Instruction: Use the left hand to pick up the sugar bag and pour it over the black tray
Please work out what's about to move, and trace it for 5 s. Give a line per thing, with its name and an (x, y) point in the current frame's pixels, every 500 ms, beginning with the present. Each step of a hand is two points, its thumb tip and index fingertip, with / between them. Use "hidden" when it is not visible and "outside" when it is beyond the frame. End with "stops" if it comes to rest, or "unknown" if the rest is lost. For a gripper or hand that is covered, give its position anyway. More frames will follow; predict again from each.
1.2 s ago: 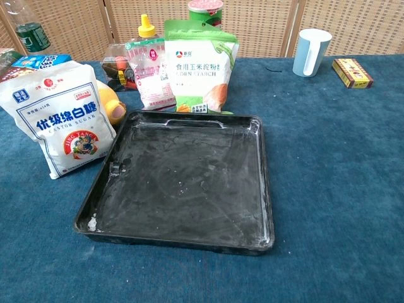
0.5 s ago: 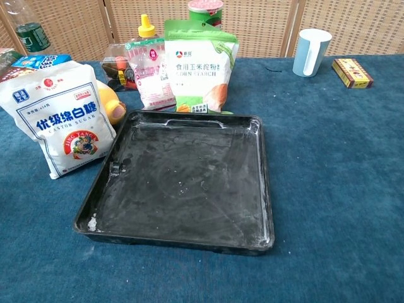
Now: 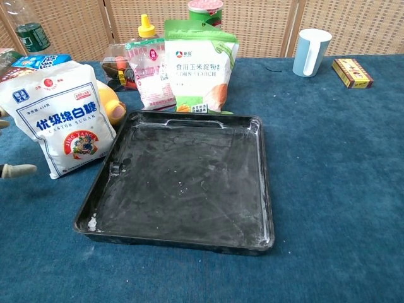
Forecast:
white castor sugar bag: (59, 117) (59, 117) (60, 117) (60, 114) (61, 110) (61, 100) (67, 89) (86, 92) (106, 93) (91, 92) (76, 114)
left robot hand: (36, 169)/(11, 112) (65, 166)/(45, 126) (67, 152)/(57, 127) (65, 144)/(59, 125) (58, 139)/(52, 118) (43, 130)/(39, 101) (35, 105)/(41, 71) (53, 82)/(72, 56) (75, 77)/(101, 58) (59, 86)/(73, 57) (42, 123)/(52, 69)

